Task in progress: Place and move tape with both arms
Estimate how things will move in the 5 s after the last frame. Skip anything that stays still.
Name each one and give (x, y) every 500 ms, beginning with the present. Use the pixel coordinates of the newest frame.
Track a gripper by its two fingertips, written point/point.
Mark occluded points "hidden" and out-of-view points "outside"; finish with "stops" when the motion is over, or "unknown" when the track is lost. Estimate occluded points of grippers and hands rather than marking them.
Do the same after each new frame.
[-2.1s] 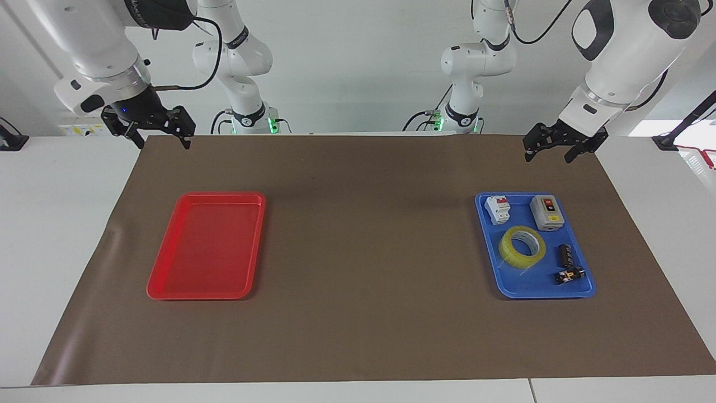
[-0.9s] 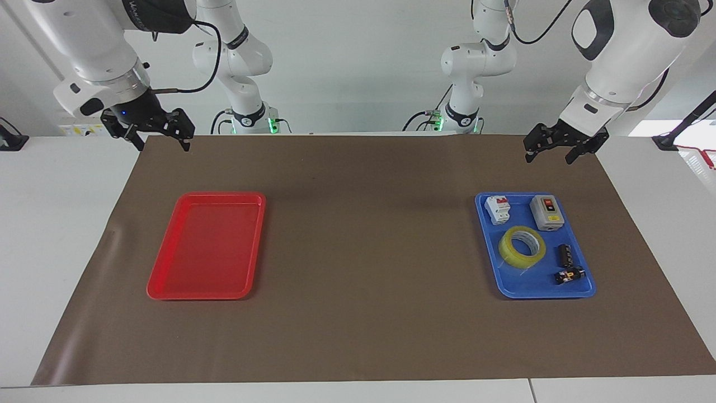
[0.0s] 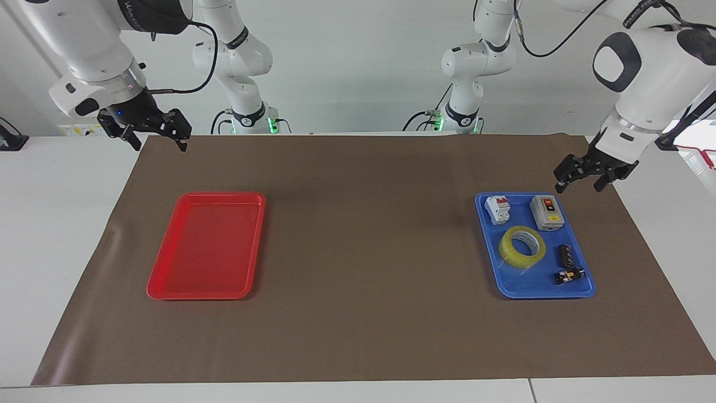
yellow tape roll: (522, 246) (522, 246) (522, 246) (522, 246) (526, 244) (461, 230) (396, 235) (370, 245) stops
robot's left gripper: (563, 191)/(599, 189) (554, 242)/(582, 239) (544, 245)/(563, 242) (532, 246)/(550, 243) (542, 243)/(548, 242) (490, 221)/(497, 218) (394, 226)/(402, 224) (381, 239)/(389, 236) (418, 229)/(447, 216) (530, 171)/(564, 163) (534, 144)/(569, 139)
robot's right gripper: (139, 147)/(182, 148) (139, 147)/(182, 148) (139, 147)/(182, 148) (139, 147)/(182, 148) (139, 147)/(182, 148) (139, 147)/(182, 148) (141, 160)/(183, 161) (147, 157)/(190, 157) (233, 195)/(271, 189) (320, 243)/(353, 239) (338, 253)/(368, 247)

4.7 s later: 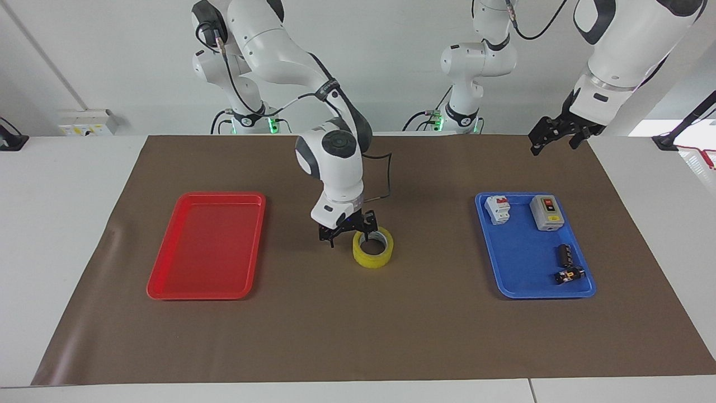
yellow tape roll: (373, 246) (373, 246) (372, 247) (337, 248) (264, 239) (216, 233) stops
robot's right gripper: (333, 246)/(365, 241) (341, 256)/(370, 250) (353, 258)/(361, 256) (317, 260)/(325, 259) (233, 246)/(241, 243) (193, 251)/(201, 248) (197, 248)/(204, 245) (195, 250)/(204, 247) (170, 237)/(205, 230) (166, 181)/(203, 183) (130, 134)/(171, 139)

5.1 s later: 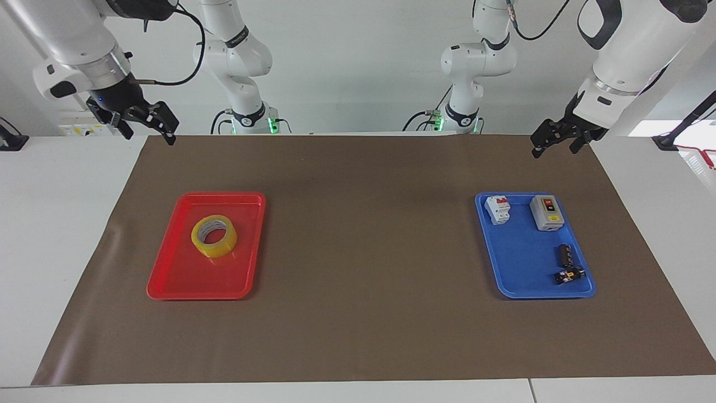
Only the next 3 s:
robot's right gripper: (130, 135)/(170, 141) (143, 140)/(182, 146) (155, 136)/(195, 140) (147, 139)/(187, 143) stops

